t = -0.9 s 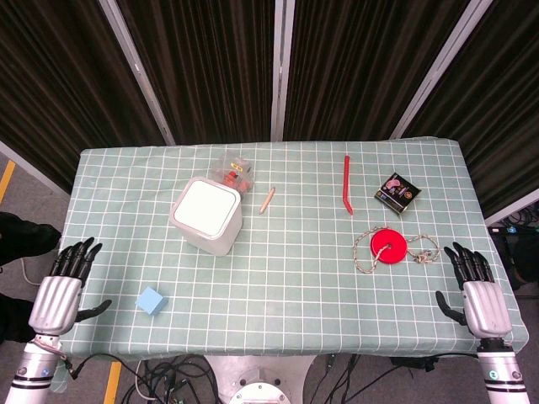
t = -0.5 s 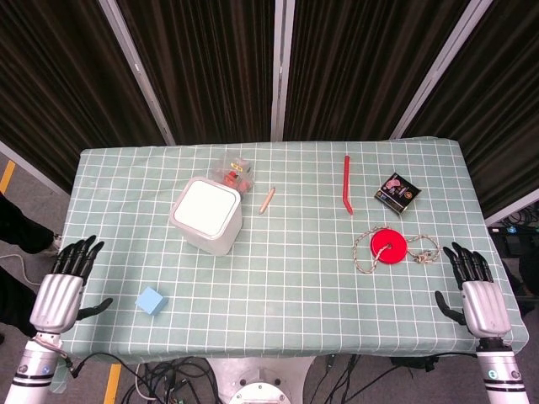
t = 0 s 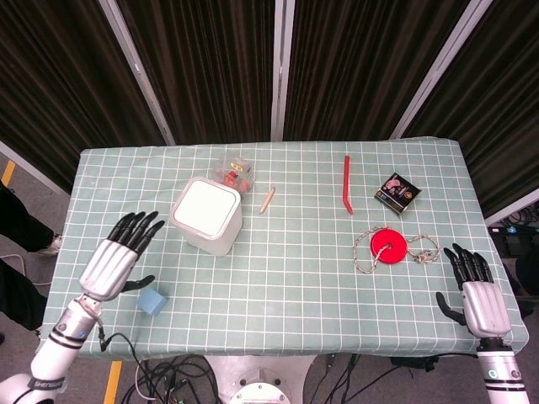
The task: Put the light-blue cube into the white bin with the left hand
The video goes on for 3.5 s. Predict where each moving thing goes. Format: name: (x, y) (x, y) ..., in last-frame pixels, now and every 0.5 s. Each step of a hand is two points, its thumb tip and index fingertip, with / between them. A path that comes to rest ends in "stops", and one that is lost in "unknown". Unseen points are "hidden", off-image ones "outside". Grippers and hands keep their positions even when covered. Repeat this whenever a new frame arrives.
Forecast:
light-blue cube: (152, 301) (152, 301) (152, 301) (152, 301) (152, 301) (152, 301) (147, 261) (179, 223)
white bin lid: (206, 207) (206, 207) (211, 191) (213, 181) stops
left hand: (153, 277)/(163, 222) (191, 263)/(211, 211) (157, 273)/(166, 217) (140, 299)/(147, 241) (147, 325)/(160, 276) (152, 318)/(160, 283) (151, 276)/(152, 247) (177, 236)/(183, 193)

